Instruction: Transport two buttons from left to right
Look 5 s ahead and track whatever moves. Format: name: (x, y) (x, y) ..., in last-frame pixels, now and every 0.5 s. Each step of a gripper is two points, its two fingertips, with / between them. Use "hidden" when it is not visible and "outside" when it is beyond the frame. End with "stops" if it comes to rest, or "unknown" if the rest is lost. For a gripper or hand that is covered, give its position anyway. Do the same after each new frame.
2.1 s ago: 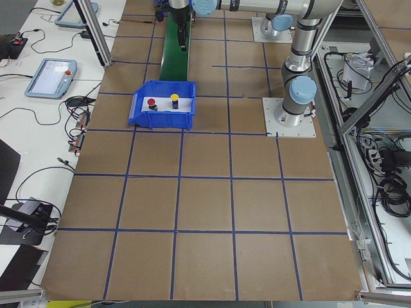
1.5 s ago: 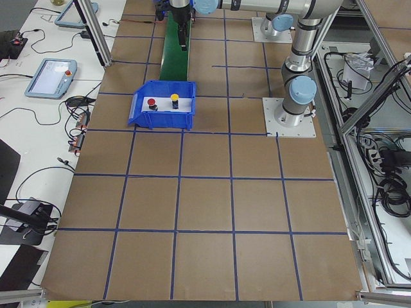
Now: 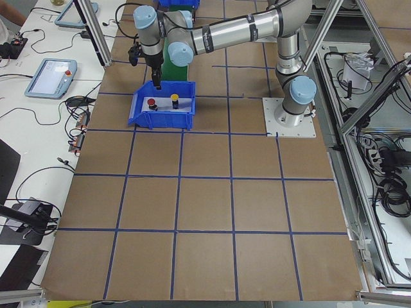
red push button: (152, 105) (152, 105) (152, 105) (152, 105) (151, 100) (149, 94) (156, 78) (166, 64) (170, 64) stops
robot's left gripper: (159, 90)/(160, 76) (149, 102)/(150, 88) (150, 107)/(154, 94) (152, 110)/(156, 98) (152, 107)/(154, 101) (149, 101)/(150, 95) (152, 80)/(155, 75) (167, 64)/(171, 61) (167, 67)/(173, 65) (167, 68)/(174, 67) (167, 69)/(177, 67)

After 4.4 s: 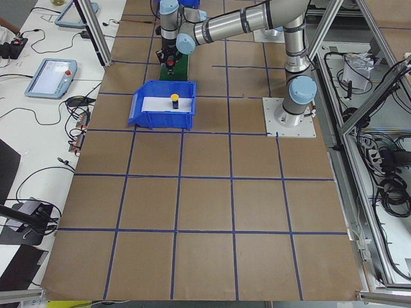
red push button: (170, 67) (170, 67) (170, 67) hidden hidden hidden hidden hidden hidden (171, 56) (171, 55)
yellow push button: (175, 101) (175, 101) (175, 101) (175, 101) (175, 101) (175, 101) (175, 101) (175, 101) (171, 94) (164, 83) (164, 68)
robot's left gripper: (167, 68)/(174, 67) (168, 69)/(176, 68) (162, 63)/(177, 59) (156, 75)/(169, 67) (159, 97)/(165, 84) (171, 105)/(171, 91) (176, 105)/(173, 92) (176, 105)/(174, 96) (173, 102)/(172, 96) (164, 91)/(163, 86) (163, 67)/(164, 62)
robot's right gripper: outside outside outside outside outside outside outside (184, 3)/outside stops

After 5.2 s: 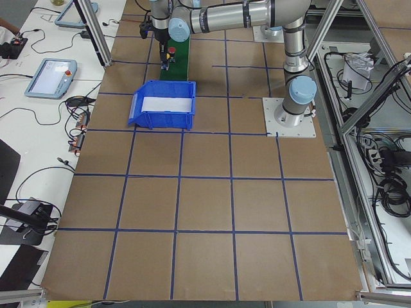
red push button: (171, 54) hidden hidden hidden hidden hidden hidden (173, 44) (174, 42) stops
robot's left gripper: (165, 64)/(166, 59) (167, 65)/(167, 61) (169, 68)/(169, 63) (170, 70)/(170, 64) (166, 68)/(166, 56) (172, 67)/(172, 55) (181, 58)/(181, 46) (183, 54)/(182, 41) (182, 51)/(181, 39) (184, 54)/(183, 41) (186, 55)/(185, 43)
robot's right gripper: (184, 5)/(171, 2) (184, 8)/(170, 3) (186, 10)/(173, 7) (185, 10)/(171, 8) (184, 12)/(171, 11) stops

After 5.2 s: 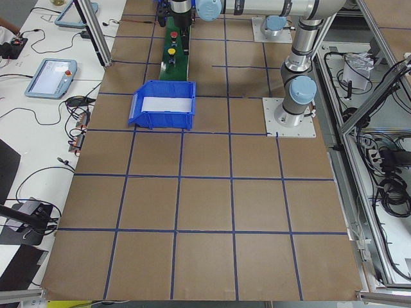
red push button: (174, 38) (174, 37) (174, 36) (175, 34) (175, 33) (175, 32) (175, 31) (175, 29) stops
yellow push button: (171, 56) (172, 54) (172, 53) (172, 51) (172, 49) (173, 48) (173, 46) (173, 45) (173, 43) (173, 41) (173, 40)

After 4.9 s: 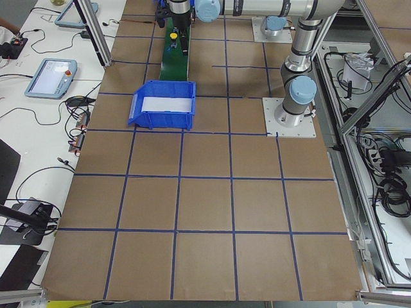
yellow push button: (173, 40) (174, 38) (174, 37) (174, 35) (174, 34) (175, 32) (175, 31) (175, 30) (175, 29) stops

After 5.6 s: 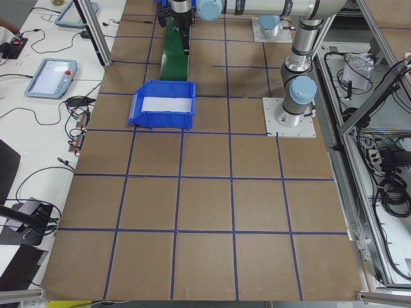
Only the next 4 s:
robot's right gripper: outside outside outside outside outside outside (177, 1)/(164, 1) (180, 8)/(168, 8) (183, 9)/(170, 8)

